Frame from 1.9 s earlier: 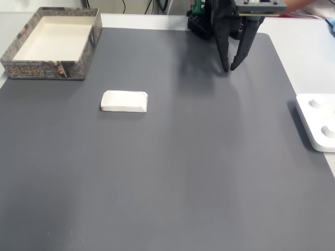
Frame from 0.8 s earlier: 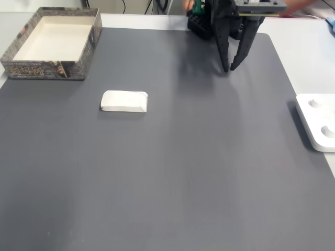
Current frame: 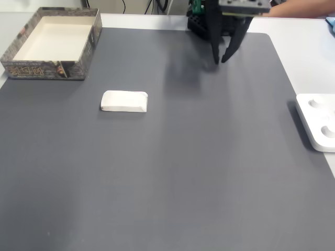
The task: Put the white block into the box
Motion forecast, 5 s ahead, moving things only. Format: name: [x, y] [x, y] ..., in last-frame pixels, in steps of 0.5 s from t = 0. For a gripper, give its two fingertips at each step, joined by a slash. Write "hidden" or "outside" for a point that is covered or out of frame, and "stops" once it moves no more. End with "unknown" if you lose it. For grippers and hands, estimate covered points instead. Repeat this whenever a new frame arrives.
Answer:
black robot gripper: [217, 64]/[223, 62] [196, 63]/[202, 62] [159, 75]/[166, 75] [131, 85]/[138, 84] [126, 83]/[132, 81] [129, 77]/[134, 73] [120, 84]/[126, 77] [118, 91]/[125, 77] [116, 98]/[125, 78] [114, 105]/[125, 80] [116, 110]/[126, 86]

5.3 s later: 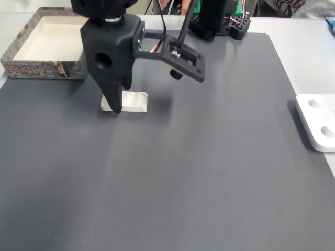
white block: [125, 101] [125, 101] [125, 101] [124, 102] [123, 90] [112, 53] [85, 22] [58, 12] [58, 25] [58, 38] [54, 45]
black robot gripper: [117, 113]/[127, 90] [117, 113]/[127, 93] [119, 114]/[127, 94] [121, 113]/[129, 95] [120, 98]/[129, 81] [103, 58]/[121, 47] [71, 21]/[98, 22] [49, 7]/[73, 15] [49, 22]/[71, 28] [49, 36]/[70, 41] [44, 43]/[66, 48]

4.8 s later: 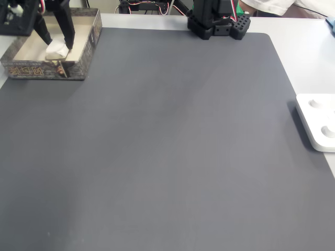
black robot gripper: [49, 44]/[70, 49] [39, 40]/[69, 45] [25, 24]/[71, 30] [40, 11]/[91, 20] [117, 32]/[151, 36] [194, 52]/[211, 52] [238, 67]/[245, 64] [241, 71]/[248, 69] [248, 73]/[254, 70] [243, 73]/[250, 70] [241, 73]/[247, 70]

